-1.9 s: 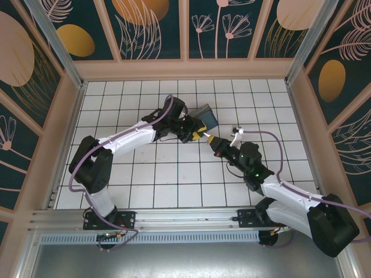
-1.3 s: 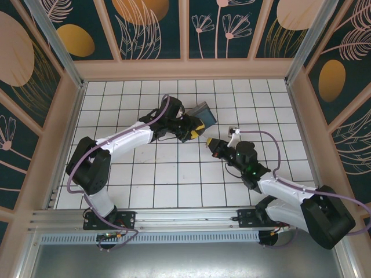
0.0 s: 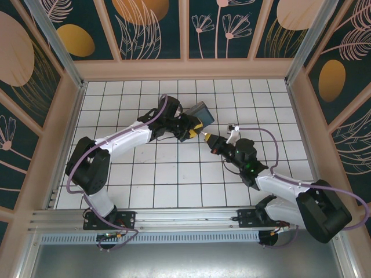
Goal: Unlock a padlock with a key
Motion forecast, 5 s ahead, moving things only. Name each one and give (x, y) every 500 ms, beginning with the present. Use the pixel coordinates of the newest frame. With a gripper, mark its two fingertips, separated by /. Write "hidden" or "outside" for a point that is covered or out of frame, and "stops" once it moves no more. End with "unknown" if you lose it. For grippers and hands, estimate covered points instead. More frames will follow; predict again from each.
dark blue tin box: (194, 121) (193, 119) (191, 118) (188, 117) (186, 119) (183, 120) (184, 121) (185, 124) stops
small black padlock: (196, 130) (195, 128) (193, 126) (191, 125) (189, 127) (186, 128) (186, 130) stops
small keys on ring: (205, 134) (203, 133) (200, 132) (196, 129) (192, 133) (191, 133) (192, 134) stops
robot's left gripper: (199, 130)/(201, 125) (198, 128)/(201, 124) (196, 127)/(198, 122) (193, 125)/(196, 121) (191, 127)/(193, 122) (189, 129)/(191, 124) (187, 133)/(190, 128) stops
robot's right gripper: (207, 134)/(207, 134) (206, 132)/(206, 132) (202, 131)/(202, 131) (196, 127)/(196, 127) (195, 128)/(197, 128) (198, 137)/(202, 135) (195, 136)/(199, 132) (193, 137)/(196, 133) (192, 139)/(194, 136) stops

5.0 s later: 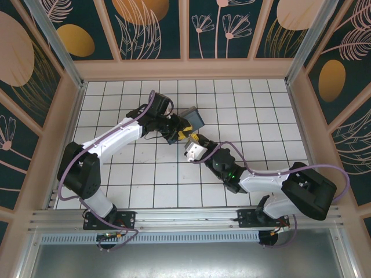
dark blue tin box: (185, 125) (185, 124) (185, 123) (183, 123) (183, 123) (182, 123) (182, 122) (182, 121) (182, 123) (183, 129) (185, 138)
robot's left gripper: (187, 133)/(191, 129) (188, 133)/(191, 129) (188, 133)/(191, 128) (187, 132)/(190, 128) (187, 132)/(190, 127) (187, 130)/(190, 125) (185, 131)/(188, 127) (185, 129)/(189, 125) (186, 129)/(189, 125) (179, 131)/(188, 121) (161, 124)/(173, 119)
robot's right gripper: (189, 138)/(192, 134) (188, 140)/(192, 135) (190, 139)/(192, 135) (190, 138)/(192, 134) (190, 136)/(192, 132) (190, 133)/(191, 132) (194, 137)/(200, 131) (188, 133)/(194, 132) (185, 128)/(187, 128) (189, 130)/(190, 131) (193, 137)/(195, 136)

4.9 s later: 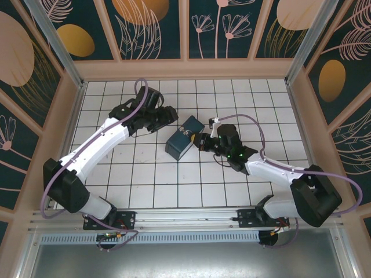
dark blue tin box: (185, 138) (188, 138) (191, 142) (193, 140) (196, 140) (197, 138) stops
small black padlock: (188, 133) (191, 133) hidden hidden (196, 136) (196, 133) hidden (206, 134) (206, 134) (205, 134) (206, 129)
small keys on ring: (193, 137) hidden hidden hidden hidden hidden hidden (210, 142) (210, 142) (207, 144) (208, 139)
robot's left gripper: (163, 123)/(175, 117) (166, 136)/(177, 134) (170, 136)/(181, 134) (174, 133)/(184, 131) (178, 134)/(187, 131) (178, 132)/(187, 130) (178, 132)/(188, 130) (179, 131)/(188, 129) (179, 131)/(188, 129) (179, 131)/(188, 129) (182, 134)/(190, 132)
robot's right gripper: (193, 136)/(194, 136) (193, 134)/(194, 133) (196, 134)/(197, 133) (201, 136)/(202, 134) (205, 137)/(206, 136) (196, 136)/(197, 131) (193, 126)/(200, 116) (209, 125)/(217, 125) (207, 131)/(212, 132) (206, 131)/(207, 132) (204, 128)/(205, 128)

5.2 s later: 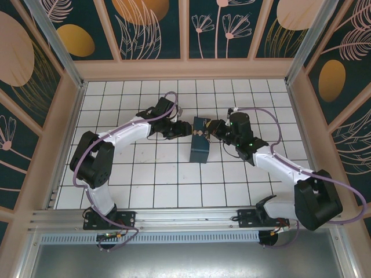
dark blue tin box: (200, 140) (200, 140) (200, 140) (199, 140) (197, 138) (196, 137) (187, 131) (188, 127) (186, 128) (181, 132) (181, 132)
small black padlock: (207, 127) (222, 136) (222, 145) stops
small keys on ring: (208, 137) (220, 144) (224, 154) stops
robot's left gripper: (182, 134)/(191, 132) (182, 132)/(191, 130) (181, 131)/(190, 128) (184, 138)/(193, 135) (189, 138)/(197, 134) (188, 135)/(195, 130) (178, 129)/(185, 124) (181, 121)/(188, 116) (193, 118)/(199, 113) (166, 113)/(178, 108) (106, 130)/(127, 127)
robot's right gripper: (209, 123)/(210, 124) (230, 131)/(232, 132) (222, 124)/(227, 126) (203, 131)/(208, 134) (205, 134)/(211, 137) (200, 133)/(204, 135) (191, 124)/(193, 126) (195, 123)/(197, 124) (202, 138)/(205, 140) (206, 140)/(211, 143) (240, 118)/(258, 122)

